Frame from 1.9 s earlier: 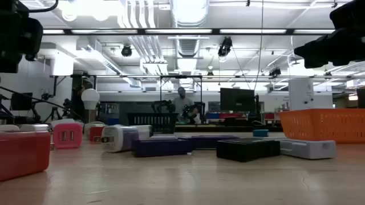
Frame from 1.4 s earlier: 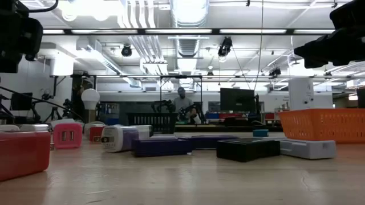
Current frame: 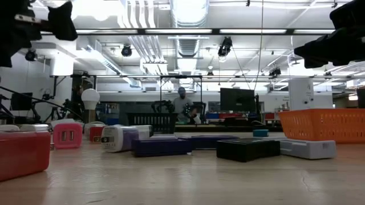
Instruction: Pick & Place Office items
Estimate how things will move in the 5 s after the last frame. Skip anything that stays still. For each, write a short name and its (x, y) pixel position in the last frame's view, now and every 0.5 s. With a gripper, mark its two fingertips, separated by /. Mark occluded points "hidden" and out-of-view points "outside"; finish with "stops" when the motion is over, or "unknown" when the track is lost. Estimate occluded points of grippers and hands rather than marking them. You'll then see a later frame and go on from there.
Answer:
robot's left gripper: (70, 2)/outside outside (92, 8)/outside (111, 32)/(91, 12) (107, 51)/(106, 26) (93, 87)/(111, 69) (80, 113)/(107, 103) (83, 126)/(112, 119) (82, 137)/(112, 130) (88, 136)/(107, 131) (89, 135)/(101, 133)

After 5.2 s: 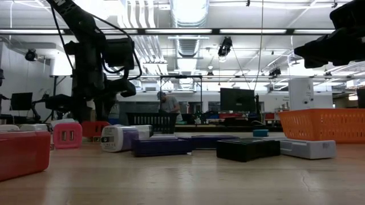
small white charger: hidden hidden (143, 87) (154, 102) hidden hidden hidden hidden hidden hidden hidden
robot's left gripper: (90, 135)/(101, 133) (108, 115)/(118, 112) (145, 88)/(152, 83) (156, 103)/(161, 99) (145, 128)/(150, 126) (144, 128)/(150, 125) (143, 129)/(151, 124) (149, 120)/(157, 114) (152, 80)/(156, 73) (131, 94)/(129, 90) (113, 102)/(122, 96)

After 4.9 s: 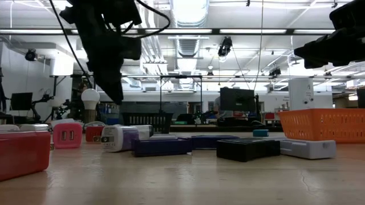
red charger: (98, 134) (98, 134) (98, 134) (98, 134) (98, 134) (97, 134) (97, 134) (98, 129) (105, 103) (135, 78) (147, 82)
robot's left gripper: (120, 104)/(121, 99) (95, 102)/(116, 95) (90, 113)/(113, 108) (92, 120)/(115, 115) (90, 129)/(114, 125) (88, 140)/(112, 138) (87, 141)/(110, 139) (88, 139)/(111, 137) (95, 110)/(115, 106) (142, 76)/(149, 71) (147, 95)/(152, 91)

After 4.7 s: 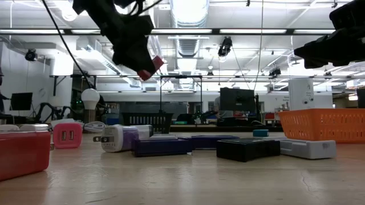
red charger: (150, 68) (144, 92) (140, 113) (142, 121) (144, 124) (144, 125) (144, 126) hidden hidden hidden hidden
robot's left gripper: (149, 76)/(154, 72) (141, 107)/(145, 104) (135, 122)/(140, 118) (138, 127)/(143, 123) (140, 125)/(144, 121) (139, 125)/(145, 120) (139, 125)/(145, 119) (143, 104)/(150, 97) (125, 89)/(145, 79) (89, 82)/(121, 74) (63, 77)/(106, 69)

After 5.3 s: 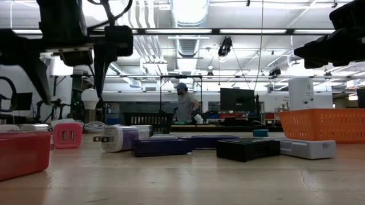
pink dual USB charger: (67, 136) (67, 136) (67, 136) (67, 136) (70, 132) (74, 124) (95, 103) (128, 81) (143, 81) (148, 89) (147, 105)
robot's left gripper: (50, 106)/(100, 98) (44, 120)/(95, 112) (43, 137)/(95, 127) (42, 145)/(93, 135) (53, 143)/(85, 136) (60, 139)/(87, 133) (79, 110)/(102, 105) (134, 80)/(145, 74) (140, 82)/(147, 78) (148, 93)/(152, 89) (145, 113)/(148, 110)

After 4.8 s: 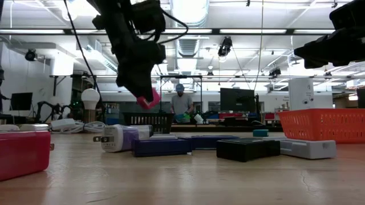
pink dual USB charger: (148, 99) (145, 112) (145, 112) (146, 122) hidden hidden hidden hidden hidden hidden hidden
robot's left gripper: (146, 104)/(150, 101) (142, 119)/(146, 117) (143, 119)/(146, 116) (142, 119)/(147, 115) (148, 91)/(153, 82) (112, 73)/(127, 63) (35, 85)/(66, 85) (18, 96)/(51, 98) (16, 119)/(47, 121) (17, 134)/(44, 135) (23, 134)/(46, 135)

